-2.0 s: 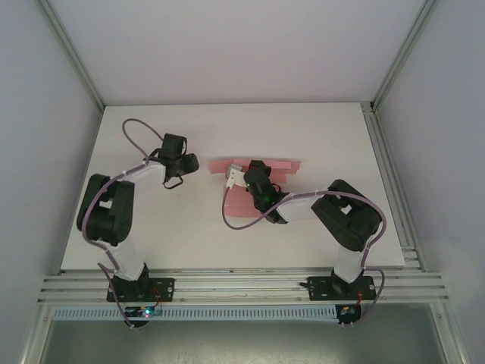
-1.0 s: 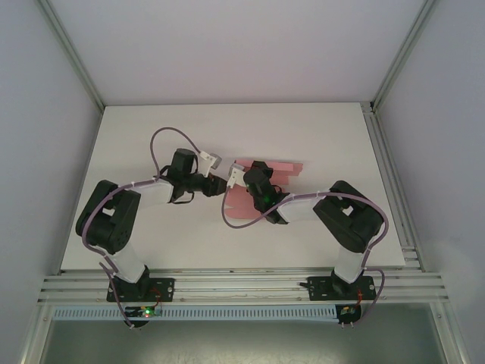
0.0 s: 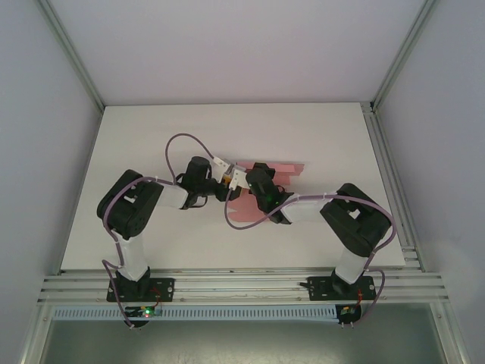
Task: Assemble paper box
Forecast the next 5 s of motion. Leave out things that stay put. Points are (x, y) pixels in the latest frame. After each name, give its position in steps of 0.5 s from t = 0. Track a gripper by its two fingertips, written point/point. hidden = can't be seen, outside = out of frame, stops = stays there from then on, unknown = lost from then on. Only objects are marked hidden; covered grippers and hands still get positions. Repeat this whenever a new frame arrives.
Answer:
pink paper box: (261, 189) (262, 189) (263, 189) (264, 190) (266, 191) (270, 190) (274, 193) (283, 177) (279, 179) (278, 178) (275, 182)
robot's left gripper: (234, 180)/(244, 187) (237, 176)/(243, 179) (239, 177)/(246, 181) (240, 179)/(246, 183) (244, 174)/(253, 179) (248, 173)/(252, 175) (251, 174)/(254, 176) (254, 169)/(256, 170) (252, 171)/(253, 172) stops
robot's right gripper: (255, 167)/(256, 166) (256, 168)/(256, 167) (258, 167)/(258, 167) (259, 171)/(259, 171) (261, 169)/(261, 169) (265, 168)/(266, 168) (268, 172)/(272, 164) (269, 174)/(273, 166) (284, 158)/(292, 143) (291, 159)/(293, 151) (290, 158)/(290, 157)

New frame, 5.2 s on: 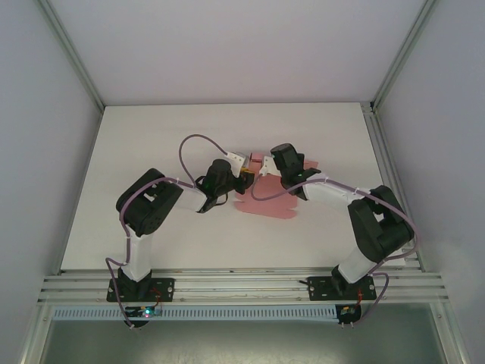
pink paper box: (274, 184) (274, 182) (275, 179) (274, 176) (273, 174) (272, 174) (268, 184) (264, 197) stops
robot's left gripper: (250, 170)/(255, 172) (252, 167)/(259, 170) (252, 165)/(260, 167) (257, 158)/(259, 159) (258, 155)/(260, 155) (258, 154)/(267, 155) (257, 153)/(267, 156) (237, 171)/(256, 178) (195, 171)/(218, 170) (206, 174)/(222, 173) (224, 177)/(234, 183)
robot's right gripper: (291, 160)/(291, 159) (292, 164)/(292, 164) (293, 159)/(293, 159) (294, 160)/(294, 159) (293, 160)/(293, 160) (294, 159)/(294, 158) (292, 158)/(292, 157) (287, 177)/(287, 177) (282, 170)/(282, 169) (276, 159)/(276, 159) (275, 167)/(275, 166)

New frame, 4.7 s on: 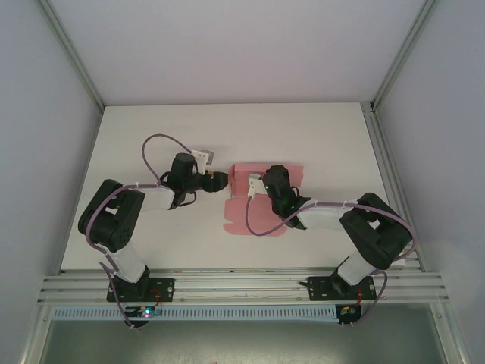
pink paper box: (261, 197) (261, 199) (259, 200) (258, 198) (257, 194) (254, 188) (252, 184) (252, 181) (249, 184) (251, 182) (255, 178)
robot's left gripper: (215, 173)/(229, 175) (227, 181)/(237, 189) (236, 183)/(243, 187) (241, 171)/(242, 171) (237, 172)/(238, 172) (234, 171)/(236, 171) (230, 158)/(231, 158) (229, 158)/(230, 158) (227, 161)/(229, 162) (229, 161)/(230, 161) (235, 158)/(236, 158)
robot's right gripper: (276, 167)/(276, 166) (274, 170)/(274, 170) (274, 175)/(274, 174) (274, 177)/(274, 177) (272, 178)/(273, 177) (274, 176)/(276, 172) (275, 170)/(299, 148) (289, 154)/(317, 137) (276, 164)/(299, 145) (268, 162)/(291, 143) (278, 158)/(305, 140)

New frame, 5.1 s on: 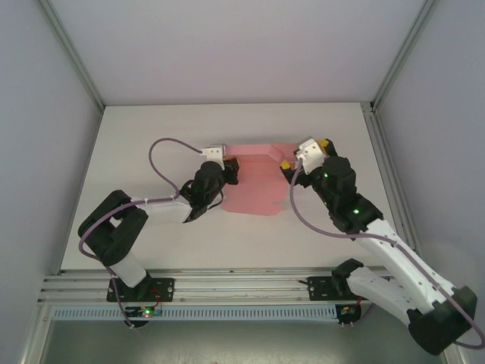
pink paper box: (256, 177) (251, 167) (246, 158) (247, 155) (250, 161) (252, 167) (251, 170) (249, 171) (247, 173) (246, 178) (242, 178)
robot's left gripper: (233, 157)/(235, 157) (220, 146)/(221, 146) (227, 147)/(228, 147) (230, 144)/(230, 144) (231, 146)/(232, 146) (232, 147)/(233, 147) (238, 152)/(239, 152) (235, 152)/(236, 152) (232, 150)/(233, 150) (231, 157)/(232, 158) (227, 154)/(228, 154)
robot's right gripper: (285, 160)/(314, 143) (301, 157)/(329, 155) (285, 149)/(308, 143) (273, 155)/(296, 145) (281, 160)/(307, 147) (285, 162)/(311, 148) (272, 160)/(297, 143) (268, 153)/(296, 140) (274, 155)/(304, 140) (326, 135)/(357, 132) (272, 159)/(293, 149)

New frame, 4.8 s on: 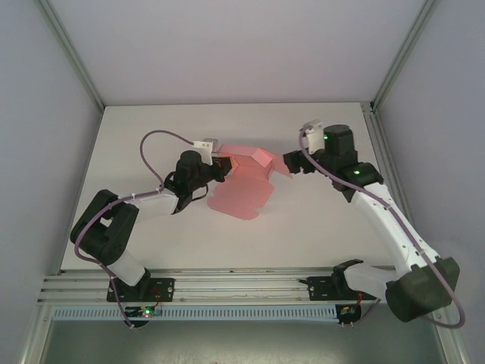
pink paper box: (245, 180) (238, 174) (233, 169) (232, 166) (232, 166) (237, 164) (237, 166) (235, 168) (235, 171) (235, 172) (237, 167)
robot's left gripper: (230, 157)/(231, 157) (222, 151)/(223, 151) (211, 155)/(212, 155) (209, 152)/(210, 152) (209, 151)/(210, 150) (210, 151)/(212, 151) (211, 152)/(212, 152) (211, 152)/(213, 152) stops
robot's right gripper: (287, 154)/(309, 145) (259, 155)/(280, 146) (258, 151)/(282, 141) (273, 158)/(294, 145) (261, 145)/(268, 141) (264, 139)/(266, 138) (267, 135)/(276, 132) (303, 128)/(325, 123) (276, 150)/(290, 143) (253, 169)/(263, 157) (249, 156)/(257, 150)

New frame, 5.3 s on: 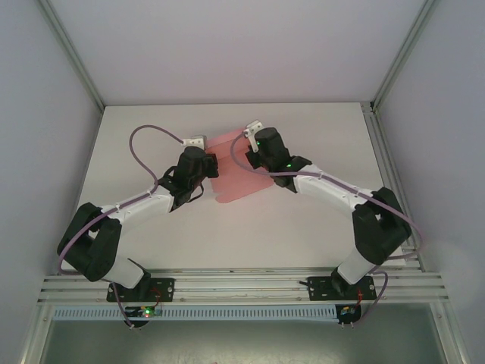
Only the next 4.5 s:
pink paper box: (238, 164) (253, 155) (252, 155) (253, 164) (254, 174) (254, 182) (251, 180) (245, 181) (224, 196) (232, 217)
robot's left gripper: (212, 155)/(214, 155) (220, 151)/(222, 150) (225, 153)/(227, 153) (226, 150)/(228, 150) (223, 154)/(224, 154) (244, 157)/(246, 158) (242, 149)/(243, 150) (242, 151)/(243, 152) (247, 175)/(247, 177) (260, 179)/(248, 203)
robot's right gripper: (254, 143)/(255, 142) (263, 125)/(264, 125) (266, 130)/(272, 128) (273, 140)/(289, 131) (295, 139)/(324, 130) (273, 153)/(293, 145) (256, 156)/(274, 149) (286, 149)/(310, 149) (327, 164)/(357, 168) (324, 169)/(354, 172)

